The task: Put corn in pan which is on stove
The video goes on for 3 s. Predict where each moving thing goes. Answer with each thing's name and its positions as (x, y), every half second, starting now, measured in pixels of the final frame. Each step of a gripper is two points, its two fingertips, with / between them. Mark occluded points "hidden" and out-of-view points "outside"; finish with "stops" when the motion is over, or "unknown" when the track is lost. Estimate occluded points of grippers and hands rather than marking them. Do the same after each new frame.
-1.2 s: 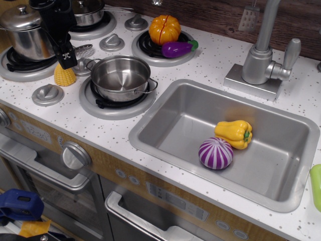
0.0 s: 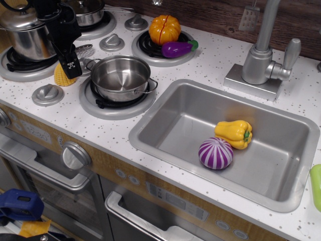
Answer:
yellow toy corn: (65, 74) (65, 75) (65, 76) (68, 63) (83, 53) (109, 64) (118, 71)
black robot gripper: (75, 77)/(59, 61) (73, 80)/(61, 66) (72, 83)/(62, 72) (76, 70)/(66, 60) (93, 60)/(81, 50) (118, 70)/(102, 58) (121, 72)/(102, 58)

